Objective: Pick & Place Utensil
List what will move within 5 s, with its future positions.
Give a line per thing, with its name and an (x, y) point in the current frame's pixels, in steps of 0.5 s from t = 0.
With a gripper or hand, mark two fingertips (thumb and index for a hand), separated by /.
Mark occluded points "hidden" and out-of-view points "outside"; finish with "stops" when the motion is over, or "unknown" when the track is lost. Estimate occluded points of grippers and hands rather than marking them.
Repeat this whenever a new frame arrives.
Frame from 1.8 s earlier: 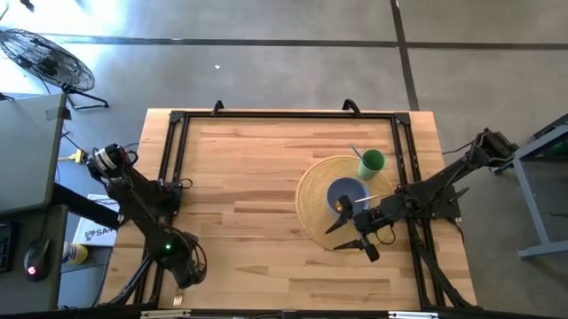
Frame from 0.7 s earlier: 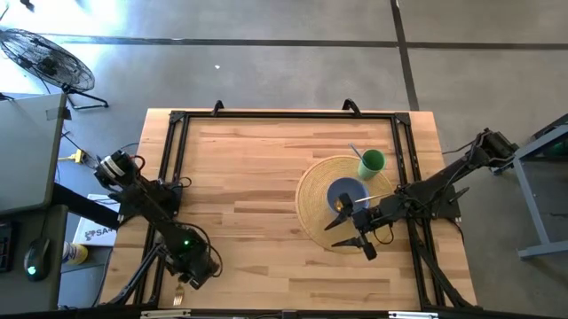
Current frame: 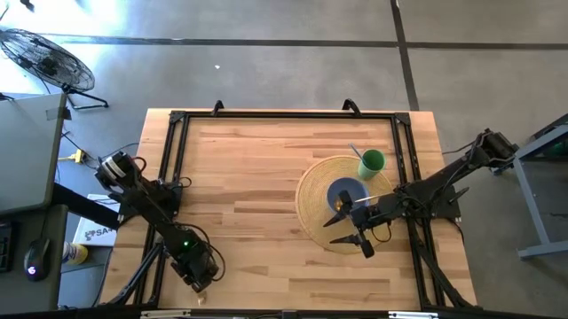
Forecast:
gold fork: (190, 283) (201, 276) (212, 270) (224, 264) (225, 260) (225, 256) (226, 252) (231, 248) (234, 241) (236, 236) (237, 235)
robot's left gripper: (187, 275)/(191, 281) (206, 272)/(210, 277) (215, 266)/(221, 269) (214, 266)/(220, 269) (205, 254)/(211, 258) (202, 239)/(208, 243) (219, 226)/(225, 229) (232, 237)/(238, 240) (234, 237)/(238, 240) (236, 235)/(237, 235) (235, 232)/(240, 236)

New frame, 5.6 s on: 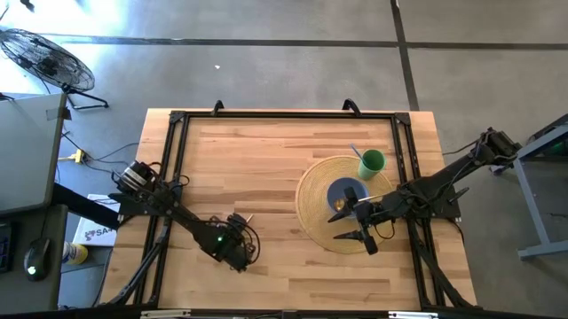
gold fork: (238, 234) (248, 225) (268, 205) (278, 197) (285, 191) (295, 186) (306, 182) (318, 177) (334, 173) (345, 172) (344, 176)
robot's left gripper: (236, 234)/(238, 235) (246, 233)/(247, 234) (269, 203)/(269, 204) (283, 190)/(283, 191) (284, 190)/(285, 191) (283, 190)/(285, 191) (285, 191)/(286, 192) (277, 198)/(284, 207) (274, 194)/(281, 203) (285, 193)/(290, 203) (283, 192)/(288, 202)
robot's right gripper: (334, 238)/(329, 223) (335, 239)/(330, 225) (320, 210)/(323, 196) (300, 190)/(304, 178) (297, 188)/(297, 177) (296, 184)/(297, 179) (296, 184)/(296, 183) (308, 176)/(308, 175) (335, 167)/(335, 167) (335, 174)/(335, 173) (330, 180)/(330, 179)

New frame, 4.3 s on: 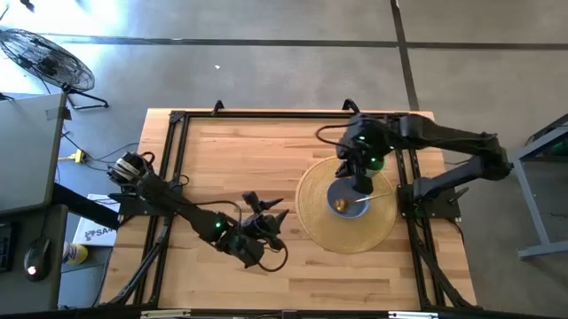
gold fork: (346, 170) (344, 174) (342, 176) (339, 178) (339, 186) (340, 191) stops
robot's left gripper: (283, 197)/(288, 207) (286, 193)/(291, 202) (278, 190)/(283, 200) (274, 190)/(280, 199) stops
robot's right gripper: (337, 176)/(337, 176) (330, 175)/(330, 174) (323, 179)/(323, 178) (321, 177)/(321, 177) (324, 180)/(324, 180) (321, 179)/(321, 178) (320, 178)/(320, 177) (318, 178)/(318, 177) (318, 179)/(318, 178) (317, 180)/(318, 177) (319, 176)/(319, 173)

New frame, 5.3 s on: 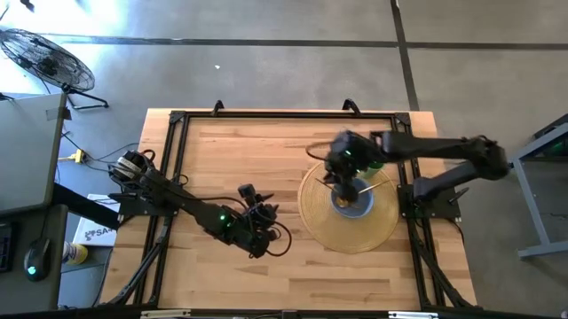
robot's left gripper: (274, 194)/(278, 203) (296, 205)/(298, 216) (287, 183)/(290, 194) (280, 172)/(283, 181) (267, 155)/(270, 163) (253, 157)/(257, 165) (243, 162)/(245, 171) (230, 176)/(229, 185) (223, 161)/(224, 162) (225, 174)/(225, 174) (225, 174)/(225, 174)
robot's right gripper: (324, 182)/(324, 179) (347, 191)/(347, 190) (359, 192)/(359, 191) (360, 194)/(360, 194) (361, 195)/(361, 195) (358, 192)/(358, 191) (359, 181)/(359, 181) stops

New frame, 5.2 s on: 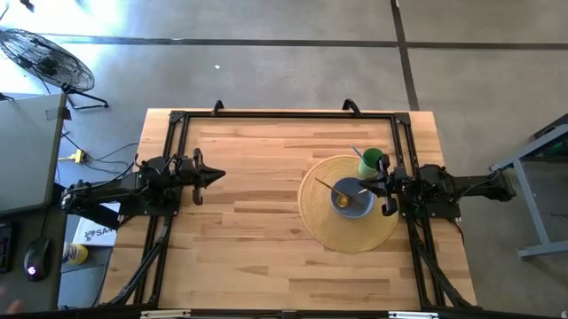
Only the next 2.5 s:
human hand: (19, 302)/(3, 290) (40, 282)/(30, 263) (53, 269)/(46, 247) stops

